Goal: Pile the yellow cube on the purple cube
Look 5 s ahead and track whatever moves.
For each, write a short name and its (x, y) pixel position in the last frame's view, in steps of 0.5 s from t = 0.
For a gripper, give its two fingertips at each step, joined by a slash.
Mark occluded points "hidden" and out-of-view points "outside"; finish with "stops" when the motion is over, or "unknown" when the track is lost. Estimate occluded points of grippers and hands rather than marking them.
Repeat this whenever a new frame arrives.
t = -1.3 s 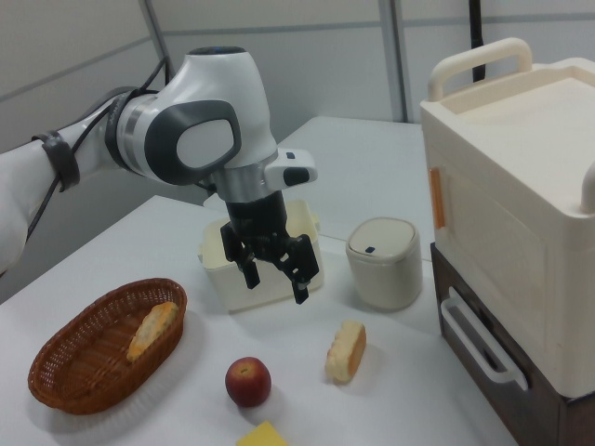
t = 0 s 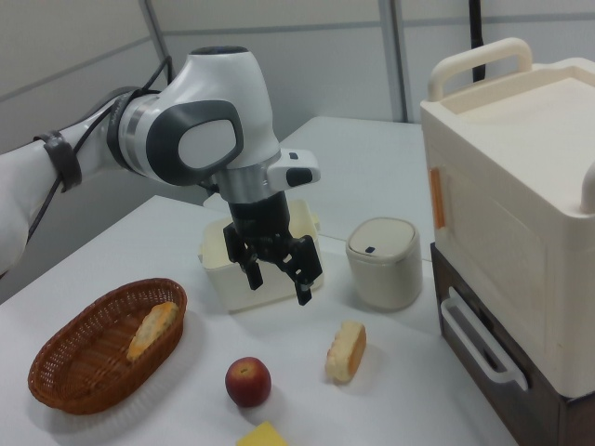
gripper: (306, 302)/(261, 288) (306, 302)/(261, 288) (306, 302)/(262, 289) (306, 302)/(262, 289) (307, 301)/(263, 287) (325, 296)/(281, 284) (358, 333)/(314, 317) (345, 365)/(302, 347) (321, 379)/(277, 358) (281, 414)/(238, 388) (281, 444)/(247, 415)

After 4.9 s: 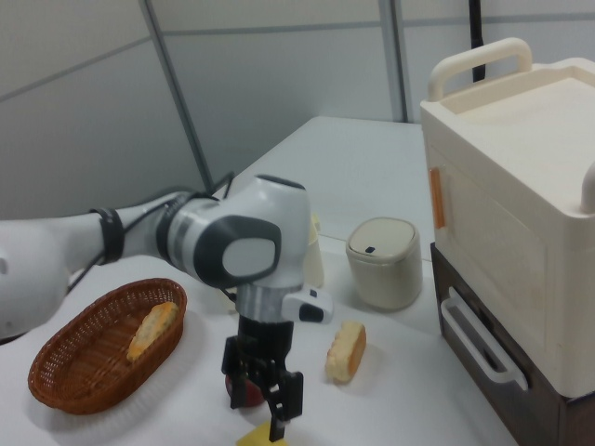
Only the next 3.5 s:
yellow cube: (264, 444) (262, 443) (266, 439) (291, 422) hidden hidden hidden hidden
gripper: (276, 438)/(240, 409) outside/(252, 427) outside/(253, 439) (308, 427)/(285, 411) outside outside outside outside/(381, 441)

